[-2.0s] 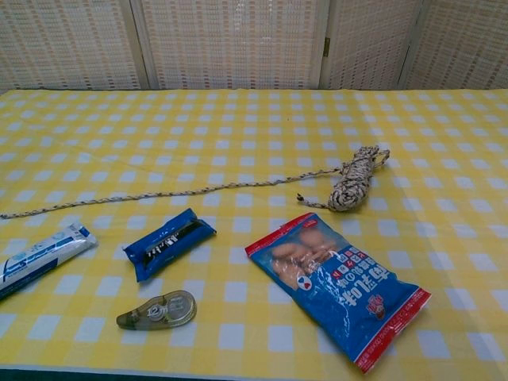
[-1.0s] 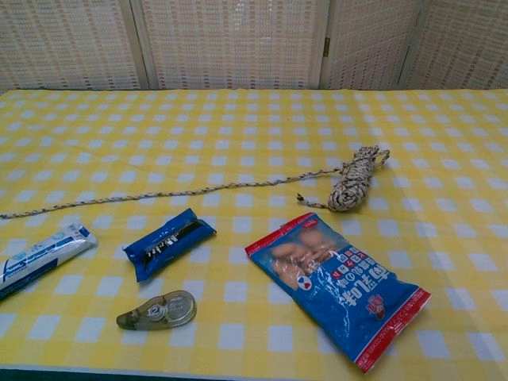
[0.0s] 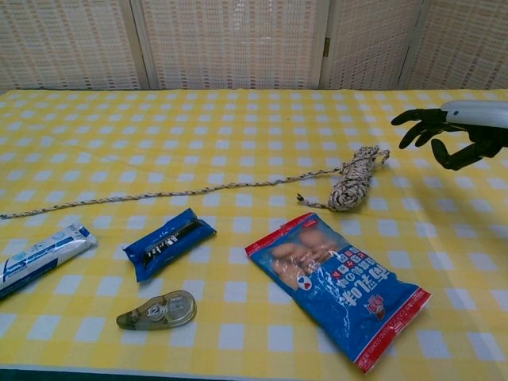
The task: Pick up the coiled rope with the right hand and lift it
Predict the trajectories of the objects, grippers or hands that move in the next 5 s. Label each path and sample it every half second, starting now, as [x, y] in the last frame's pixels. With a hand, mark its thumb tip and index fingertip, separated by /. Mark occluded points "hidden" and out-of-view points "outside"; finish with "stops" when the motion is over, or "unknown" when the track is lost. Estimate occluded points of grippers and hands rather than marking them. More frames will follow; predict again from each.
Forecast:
coiled speckled rope: [352, 180] [351, 180] [330, 189] [314, 190] [311, 190] [312, 189] [316, 184] [316, 184] [316, 184] [319, 184] [333, 174]
right robot hand: [435, 141]/[392, 123] [403, 153]/[367, 140] [348, 167]/[314, 152] [319, 169]/[284, 141] [324, 185]/[290, 134] [330, 199]/[300, 149] [353, 185]/[325, 139] [349, 190]/[316, 147] [336, 195]/[307, 164] [334, 190]/[315, 169] [343, 179]/[331, 159]

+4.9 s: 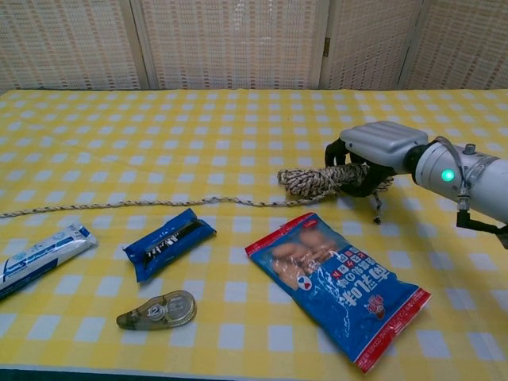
coiled speckled rope: [330, 182] [342, 141] [348, 127] [347, 126] [345, 130] [345, 132] [347, 134] [348, 136] [341, 125] [291, 149] [248, 172]
left robot hand: outside [0, 148]/[32, 115] [42, 180]/[59, 155] [56, 205]/[64, 188] [50, 214]/[56, 200] [51, 214]/[56, 204] [53, 211]/[54, 205] [55, 209]/[56, 205] [63, 167]/[64, 164] [108, 78]/[110, 73] [196, 13]/[199, 9]
right robot hand: [341, 187]/[329, 167] [353, 148]/[343, 126] [359, 134]/[348, 111] [358, 133]/[348, 110] [356, 137]/[346, 114] [356, 139]/[346, 116] [356, 141]/[347, 119] [358, 143]/[348, 121] [352, 133]/[342, 110] [308, 160]/[294, 128] [262, 185]/[251, 153]

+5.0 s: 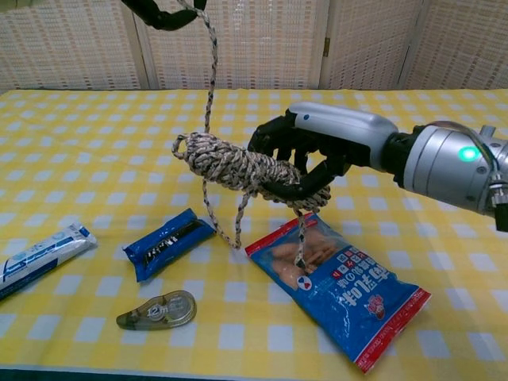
coiled speckled rope: [248, 172] [225, 160] [264, 77] [314, 33] [327, 30] [286, 77] [243, 146] [228, 158] [232, 120] [267, 72] [295, 50]
left robot hand: [196, 13]/[199, 9] [217, 10]/[221, 6] [148, 48]/[153, 41] [75, 107]/[79, 102] [68, 129]/[71, 125] [104, 105]/[107, 101] [169, 76]/[172, 72] [224, 54]/[228, 50] [227, 65]/[231, 61] [174, 81]/[178, 77] [124, 94]/[128, 88]
right robot hand: [262, 185]/[251, 153] [233, 173]/[229, 144] [268, 93]/[278, 64] [312, 38]/[327, 11] [321, 36]/[337, 8] [294, 93]/[295, 46] [260, 160]/[249, 118] [238, 174]/[233, 139] [235, 133]/[243, 106] [265, 79]/[280, 60] [290, 54]/[310, 35]

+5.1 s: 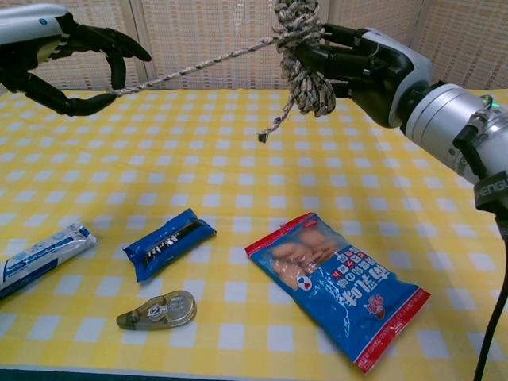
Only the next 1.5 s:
coiled speckled rope: [300, 47] [306, 47] [296, 65] [321, 61]
left robot hand: [115, 96]/[118, 90] [120, 110]/[122, 105] [137, 133]/[156, 121] [77, 150]/[103, 81]
right robot hand: [294, 50]/[315, 31] [304, 52]/[320, 25] [302, 80]/[310, 40] [323, 70]/[330, 29]

